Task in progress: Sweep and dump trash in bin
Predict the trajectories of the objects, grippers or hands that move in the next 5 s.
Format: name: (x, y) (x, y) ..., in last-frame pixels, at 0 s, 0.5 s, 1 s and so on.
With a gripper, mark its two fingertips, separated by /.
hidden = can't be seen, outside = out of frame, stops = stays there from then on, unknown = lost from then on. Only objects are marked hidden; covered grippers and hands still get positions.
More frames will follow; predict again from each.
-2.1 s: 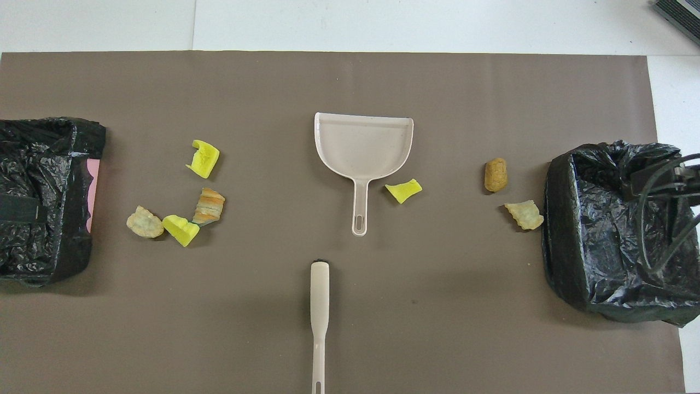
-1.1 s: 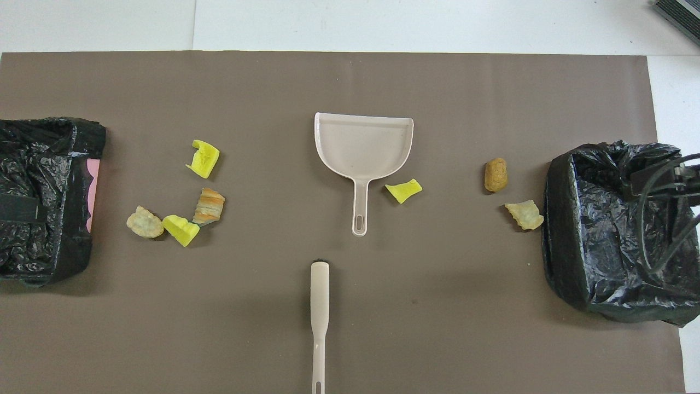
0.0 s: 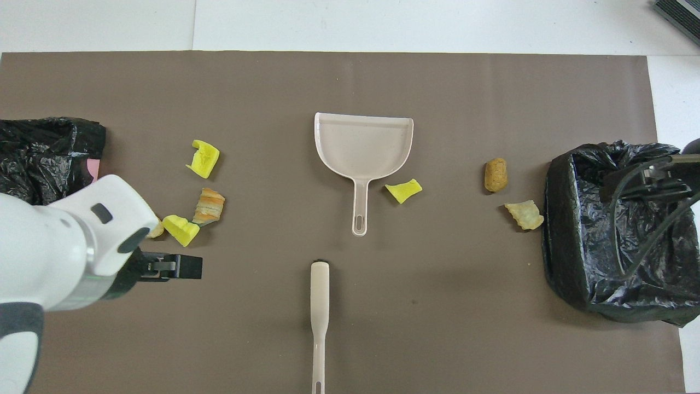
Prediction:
beige hand brush: (319, 323) (319, 323) (319, 323) (319, 323) (319, 323) (319, 323) (319, 325) (306, 327) (267, 322) (208, 293) (145, 262)
robot's left gripper: (190, 268)/(129, 268) (278, 304)/(224, 304) (321, 343)/(273, 339) (348, 364)/(304, 360) (341, 363)/(299, 358) (333, 359)/(302, 355) (320, 361)/(309, 359) (306, 366)/(294, 364) (267, 368)/(254, 366) (214, 330)/(200, 331) (138, 296)/(124, 298)
robot's right gripper: (664, 197)/(604, 197) (637, 187)/(580, 189) (592, 181)/(539, 184) (530, 173)/(482, 171) (459, 167)/(415, 164) (424, 179)/(381, 174) (397, 199)/(357, 194) (385, 207)/(345, 201) (379, 211)/(356, 208) (379, 207)/(365, 205) (382, 201)/(367, 200)

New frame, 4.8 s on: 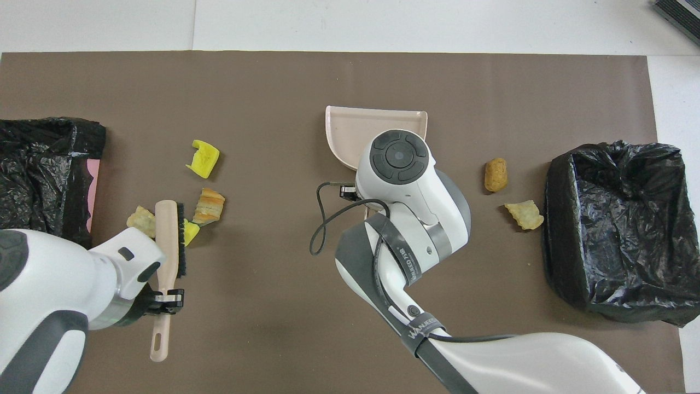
beige dustpan: (375, 151) (364, 156) (348, 176) (337, 201) (338, 216) (341, 228) (340, 231) stops
beige hand brush: (166, 271) (114, 248) (103, 248) (127, 256) (147, 251) (156, 243) (164, 239) (211, 246) (262, 250) (298, 259) (235, 221)
yellow wedge scrap: (180, 230) (180, 230) (180, 230) (190, 233) (208, 236) (226, 238) (227, 239) (268, 234) (311, 222) (349, 246) (346, 247)
orange striped pastry piece: (209, 206) (209, 206) (209, 206) (211, 208) (217, 210) (224, 210) (224, 210) (253, 207) (290, 204) (343, 221) (343, 221)
pale bread piece with striped crust: (144, 222) (144, 222) (144, 222) (157, 222) (178, 222) (195, 223) (197, 223) (235, 229) (286, 234) (325, 248) (316, 245)
robot's left gripper: (169, 306)/(155, 308) (107, 281)/(93, 284) (106, 276)/(93, 279) (134, 288)/(122, 290) (175, 282)/(163, 283) (168, 274)/(156, 276) (168, 270)/(156, 272) (214, 277)/(202, 277) (267, 282)/(256, 281) (299, 293)/(288, 291) (243, 261)/(230, 260)
robot's right gripper: (380, 201)/(365, 199) (388, 205)/(373, 209) (394, 211)/(383, 221) (398, 215)/(392, 229) (400, 221)/(396, 236) stops

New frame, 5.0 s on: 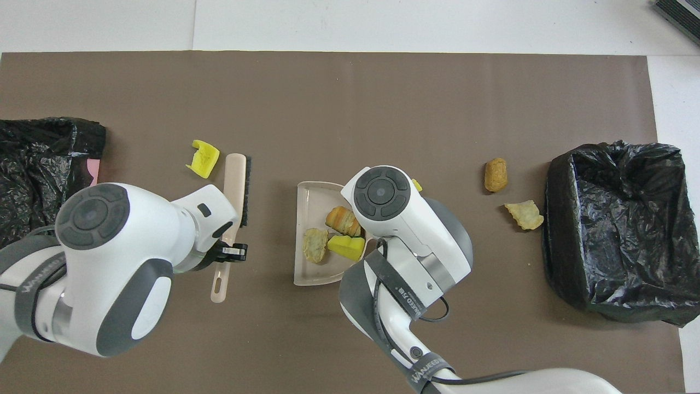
beige dustpan: (337, 233) (337, 233) (337, 234) (337, 234) (337, 234) (337, 234) (337, 234) (338, 231) (342, 223) stops
beige hand brush: (231, 219) (134, 157) (137, 158) (188, 181) (238, 216) (279, 245) (281, 240) (252, 229) (232, 221) (241, 227) (274, 241)
yellow hooked scrap: (203, 159) (203, 159) (203, 159) (224, 175) (269, 206) (304, 227) (307, 224) (290, 201) (290, 201) (293, 203) (304, 208)
robot's left gripper: (236, 257)/(223, 256) (127, 193)/(114, 190) (125, 189)/(114, 184) (172, 213)/(162, 208) (232, 248)/(222, 244) (280, 278)/(269, 276) (285, 273)/(274, 273) (242, 274)/(229, 274) (217, 259)/(204, 258) (235, 256)/(224, 254) (275, 276)/(264, 273)

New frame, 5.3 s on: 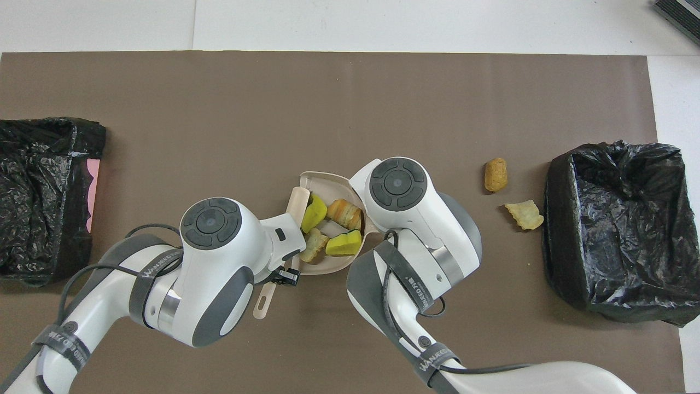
beige dustpan: (338, 222) (339, 222) (340, 221) (354, 216) (392, 205) (462, 200) (556, 204) (633, 216) (671, 221) (686, 224) (696, 227)
beige hand brush: (285, 245) (274, 235) (259, 236) (231, 252) (224, 272) (285, 296) (321, 314) stops
yellow hooked scrap: (313, 212) (306, 207) (299, 207) (310, 202) (346, 191) (414, 185) (507, 187) (582, 200) (609, 204) (601, 205) (598, 209)
yellow wedge scrap: (343, 244) (344, 241) (346, 238) (363, 231) (404, 221) (475, 216) (568, 220) (646, 231) (680, 232) (677, 228) (655, 229)
orange striped pastry piece: (345, 214) (345, 213) (346, 211) (360, 203) (398, 192) (466, 188) (557, 190) (636, 201) (665, 204) (648, 205) (641, 208)
pale bread piece with striped crust: (314, 245) (313, 244) (316, 244) (332, 240) (369, 231) (439, 227) (531, 231) (608, 244) (641, 247) (637, 251) (617, 257)
robot's left gripper: (280, 278)/(269, 275) (270, 266)/(258, 263) (263, 271)/(250, 268) (219, 289)/(205, 288) (225, 305)/(210, 306) (297, 330)/(284, 330) (330, 348)/(318, 348) (336, 349)/(324, 350) (336, 349)/(324, 350) (333, 349)/(322, 350) (345, 335)/(309, 339)
robot's right gripper: (396, 220)/(395, 235) (396, 219)/(395, 233) (398, 215)/(398, 230) (409, 201)/(411, 215) (453, 189)/(456, 204) (529, 181)/(532, 197) (626, 185)/(630, 202) outside outside outside outside

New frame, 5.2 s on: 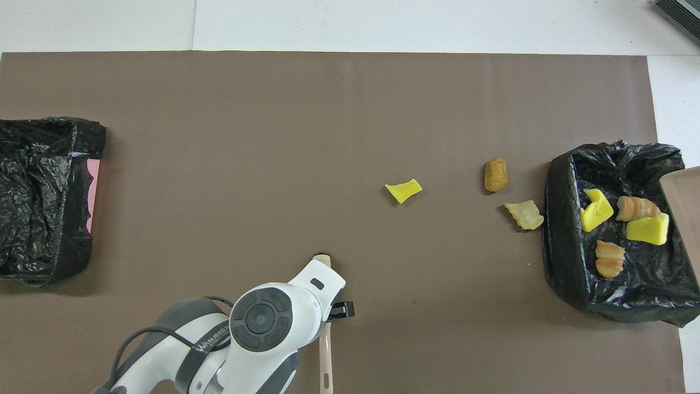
beige dustpan: (699, 228) (659, 220) (565, 213) (473, 188) (415, 163) (379, 151) (347, 151) (332, 155) stops
robot's left gripper: (340, 309)/(297, 316) (284, 245)/(240, 257) (203, 228)/(155, 233) (134, 220)/(80, 219) (85, 210)/(20, 208) (83, 209)/(19, 206) (45, 222)/outside (40, 213)/outside (54, 208)/outside stops
robot's right gripper: outside outside (646, 198)/(649, 216) (544, 193)/(540, 210) (471, 191)/(461, 203) (410, 196)/(395, 202) (359, 199)/(344, 199) (347, 198)/(319, 197) (350, 222)/(307, 222) (345, 290)/(300, 292) (347, 341)/(303, 345)

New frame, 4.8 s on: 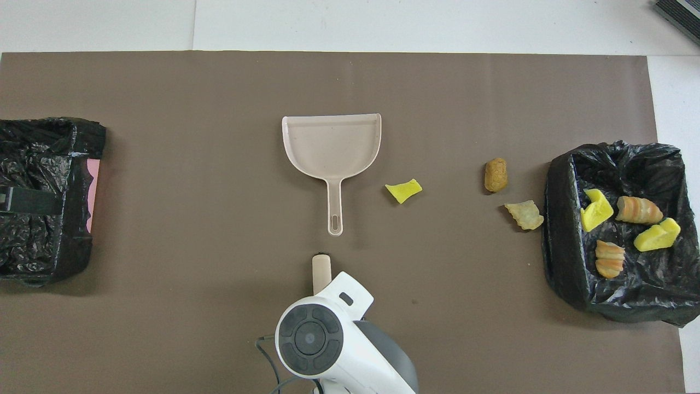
beige hand brush: (324, 316) (324, 316) (324, 316) (332, 318) (374, 296) (438, 259) (509, 239) (536, 240) (530, 243) (477, 236) (446, 240)
brown nugget: (495, 175) (495, 175) (495, 175) (495, 175) (495, 175) (495, 175) (495, 175) (495, 175) (494, 174) (476, 166) (476, 166)
pale yellow cracker piece: (525, 214) (525, 214) (525, 214) (525, 214) (525, 214) (525, 214) (525, 214) (525, 213) (518, 211) (459, 205) (421, 211)
robot's left gripper: (56, 206)/outside (55, 208)/outside (55, 209)/outside (54, 206)/outside (65, 188)/(0, 187) (179, 170)/(122, 171) (268, 160)/(217, 167) (345, 181)/(303, 187) (358, 208)/(318, 211) (345, 211)/(327, 212) (313, 210)/(298, 209)
robot's right gripper: (349, 325)/(305, 329) (351, 347)/(310, 351) (347, 350)/(317, 354) (339, 354)/(328, 355) (375, 335)/(364, 334) (442, 295)/(430, 293) (518, 273)/(506, 271) (555, 280)/(542, 278) (539, 275)/(527, 274) (487, 267)/(475, 268) (455, 270)/(444, 272)

